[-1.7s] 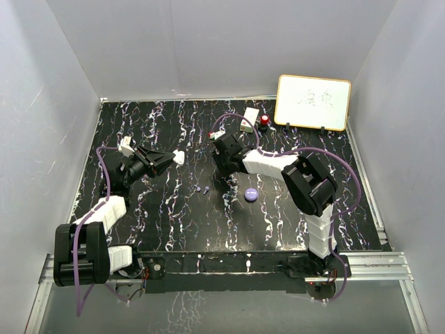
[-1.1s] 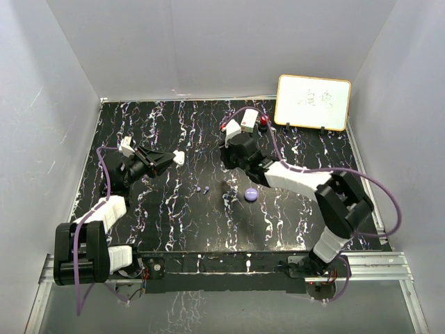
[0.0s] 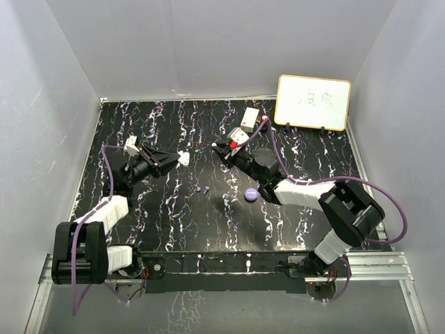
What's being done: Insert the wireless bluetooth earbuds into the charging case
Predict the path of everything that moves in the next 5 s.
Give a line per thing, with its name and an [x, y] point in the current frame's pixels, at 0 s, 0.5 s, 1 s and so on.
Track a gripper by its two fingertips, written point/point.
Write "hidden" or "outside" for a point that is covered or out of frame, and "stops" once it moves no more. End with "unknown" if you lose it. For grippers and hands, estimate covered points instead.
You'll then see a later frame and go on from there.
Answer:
white earbud: [213, 145] [214, 161] [215, 168] [214, 167] [218, 166] [220, 170] stops
robot's right gripper: [212, 146]/[215, 143] [212, 167]/[213, 164] [213, 169]/[215, 167] [213, 168]/[215, 165] [218, 165]/[220, 163] [219, 169]/[221, 167] [219, 170]/[221, 168] [219, 171]/[223, 168] [219, 169]/[224, 165] [213, 147]/[218, 144] [213, 173]/[220, 170]

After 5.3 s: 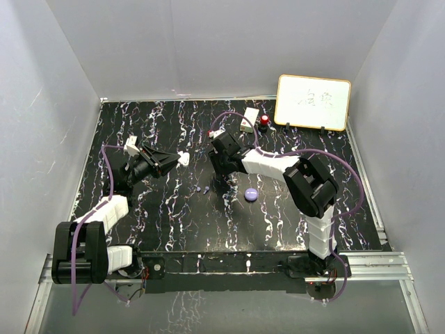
white charging case: [184, 159] [184, 159] [184, 159] [184, 159] [184, 159] [184, 159] [184, 159] [186, 158] [194, 156] [199, 154] [202, 155]
white earbud: hidden [221, 173] [221, 173] [221, 173] [221, 173] [221, 173] [229, 157] [220, 140] [217, 137] [214, 144] [211, 146]
robot's left gripper: [179, 158]/[179, 155] [179, 158]/[179, 155] [179, 158]/[179, 155] [180, 158]/[179, 155] [180, 158]/[179, 156] [180, 158]/[179, 156] [180, 159]/[180, 156] [181, 158]/[181, 156] [191, 156]/[191, 153] [196, 153]/[196, 150] [198, 154]/[198, 151]
robot's right gripper: [217, 173]/[225, 170] [215, 170]/[223, 166] [216, 173]/[224, 169] [217, 174]/[223, 171] [216, 174]/[221, 171] [217, 173]/[219, 171] [226, 153]/[228, 152] [221, 145]/[223, 144] [218, 137]/[219, 135] [213, 147]/[214, 146] [212, 145]/[213, 144]

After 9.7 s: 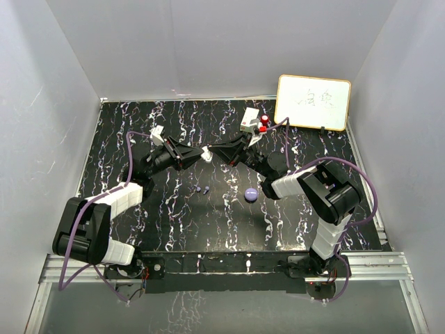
robot's right gripper: [209, 147]/[210, 145] [209, 147]/[210, 145] [209, 147]/[211, 145] [210, 147]/[211, 145] [209, 147]/[210, 146] [209, 147]/[210, 146] [209, 148]/[211, 145] [212, 145]/[216, 139] [224, 134]/[230, 126] [221, 129]/[233, 126] [219, 166]/[234, 162]

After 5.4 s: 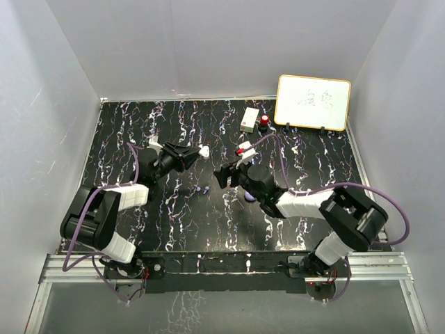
white charging case: [204, 152] [208, 150] [209, 151] [209, 152] [209, 150] [209, 150] [207, 154] [200, 150] [195, 153] stops
robot's left gripper: [200, 151]/[200, 148] [204, 151]/[204, 148] [205, 152]/[204, 149] [205, 152]/[204, 149] [205, 153]/[204, 150] [205, 153]/[205, 150] [204, 159]/[204, 157] [196, 150]/[196, 148] [188, 158]/[191, 149] [180, 158]/[186, 142] [182, 154]/[191, 142]
robot's right gripper: [214, 171]/[229, 164] [206, 166]/[221, 158] [203, 160]/[219, 152] [206, 157]/[222, 149] [208, 156]/[225, 148] [212, 154]/[231, 146] [236, 148]/[261, 145] [240, 162]/[264, 158] [239, 178]/[261, 175] [240, 191]/[261, 188] [244, 201]/[266, 198]

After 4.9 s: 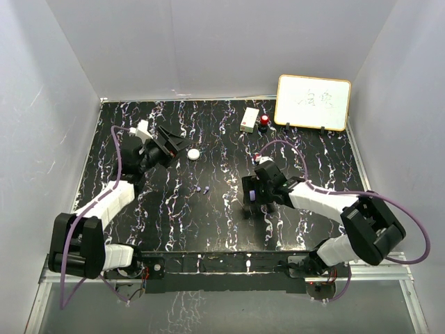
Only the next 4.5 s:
purple charging case: [251, 195] [251, 195] [246, 196] [245, 195] hidden hidden [216, 173] [208, 167] [207, 172] [207, 173]
robot's left gripper: [182, 152]/[191, 140] [182, 160]/[191, 148] [182, 162]/[191, 149] [182, 165]/[191, 152] [184, 164]/[192, 151] [189, 164]/[195, 150] [193, 172]/[198, 159] [197, 177]/[203, 167] [200, 177]/[204, 171] [202, 178]/[206, 174]
robot's right gripper: [244, 201]/[265, 198] [243, 201]/[264, 196] [236, 205]/[255, 197] [239, 200]/[258, 193] [243, 197]/[254, 192] [238, 192]/[248, 187] [214, 178]/[221, 169] [204, 174]/[209, 164] [205, 180]/[208, 170] [204, 181]/[207, 170]

